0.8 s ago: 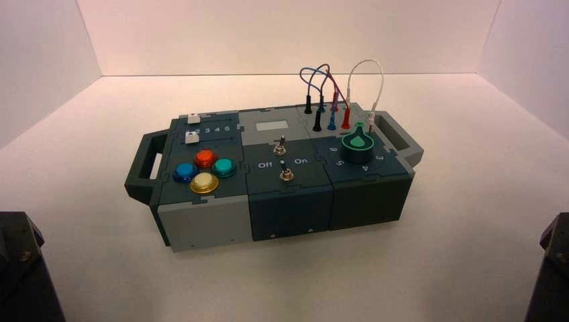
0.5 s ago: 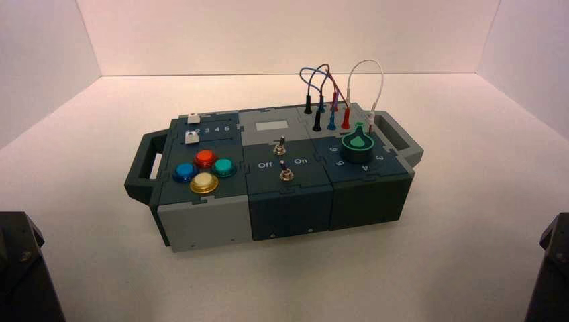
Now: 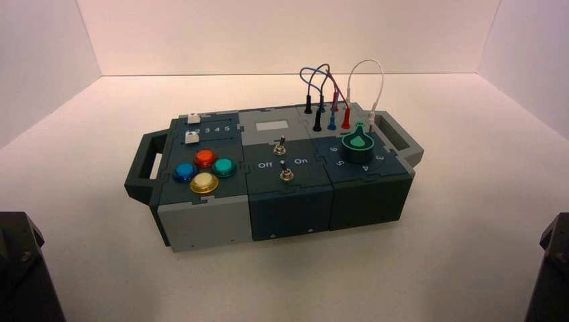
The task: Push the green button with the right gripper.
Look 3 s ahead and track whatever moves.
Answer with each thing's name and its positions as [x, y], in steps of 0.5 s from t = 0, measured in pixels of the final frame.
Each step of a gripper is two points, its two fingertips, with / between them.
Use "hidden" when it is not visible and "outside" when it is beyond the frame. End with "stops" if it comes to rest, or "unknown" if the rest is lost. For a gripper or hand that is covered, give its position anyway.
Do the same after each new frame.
robot's left gripper: outside [116, 23]/[116, 23] [134, 43]/[134, 43] [132, 44]/[132, 44] stops
robot's right gripper: outside [412, 2]/[412, 2] [286, 85]/[286, 85] [221, 128]/[221, 128] [226, 160]/[226, 160] [223, 166]/[223, 166] [216, 135]/[216, 135]

